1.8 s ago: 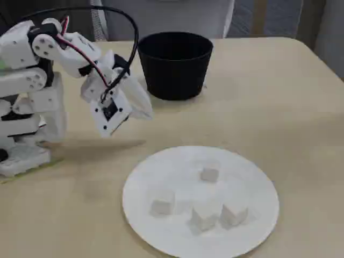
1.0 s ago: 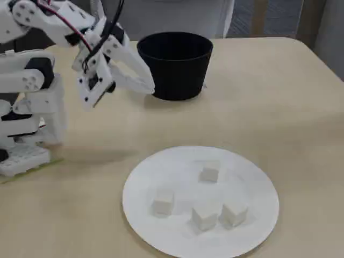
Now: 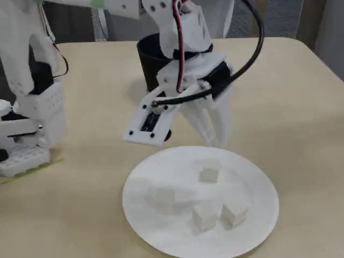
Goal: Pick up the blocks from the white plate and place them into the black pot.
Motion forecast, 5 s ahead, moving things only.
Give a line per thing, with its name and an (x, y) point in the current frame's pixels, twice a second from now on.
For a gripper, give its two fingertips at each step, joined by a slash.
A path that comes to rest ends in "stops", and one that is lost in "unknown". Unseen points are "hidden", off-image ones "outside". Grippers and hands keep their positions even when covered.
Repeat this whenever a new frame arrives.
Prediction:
white block: (235, 213) (235, 213) (243, 197) (252, 180) (260, 164) (224, 108) (188, 52) hidden hidden hidden hidden
gripper: (214, 144)/(218, 144) (216, 174)/(247, 184) (217, 194)/(245, 210) (224, 206)/(237, 215) (255, 175)/(269, 176) (206, 16)/(214, 8) (168, 35)/(172, 27) (171, 41)/(181, 24) (186, 33)/(187, 32) (181, 96)/(181, 96) (178, 146)/(178, 146)

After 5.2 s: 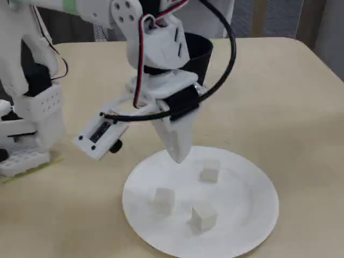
white block: (204, 216) (204, 216) (204, 215) (203, 185) (216, 56) (193, 13) hidden hidden hidden hidden hidden
gripper: (178, 161)/(178, 161) (182, 188)/(209, 213) (194, 204)/(219, 227) (196, 209)/(205, 218) (252, 64)/(265, 57) (181, 9)/(186, 0) (177, 37)/(182, 29) (176, 32)/(186, 16) (167, 106)/(167, 106) (139, 166)/(139, 166) (140, 180)/(186, 184)

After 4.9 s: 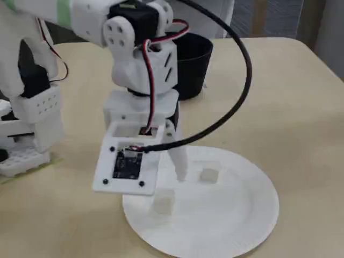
white block: (164, 202) (164, 202) (164, 201) (166, 201) (182, 132) (192, 22) (177, 24) (180, 40) hidden hidden hidden
gripper: (141, 179)/(169, 182) (133, 188)/(193, 198) (143, 192)/(197, 202) (153, 204)/(166, 207) (200, 158)/(214, 155) (184, 14)/(190, 4) (177, 28)/(181, 20) (172, 42)/(185, 22) (175, 61)/(175, 61) (181, 124)/(182, 124) (194, 147)/(198, 147)

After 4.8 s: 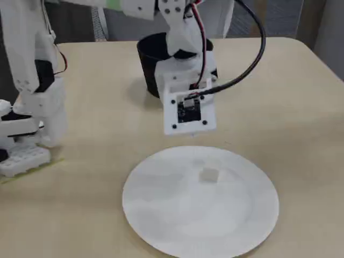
white block: (211, 171) (211, 171) (211, 171) hidden (254, 108) hidden hidden hidden hidden hidden hidden
gripper: (193, 137)/(193, 137) (193, 148)/(238, 151) (188, 162)/(225, 170) (198, 173)/(210, 174) (252, 83)/(263, 76) (184, 25)/(189, 16) (171, 47)/(175, 40) (168, 46)/(181, 16) (189, 1)/(189, 1) (127, 10)/(127, 10) (149, 85)/(149, 85)

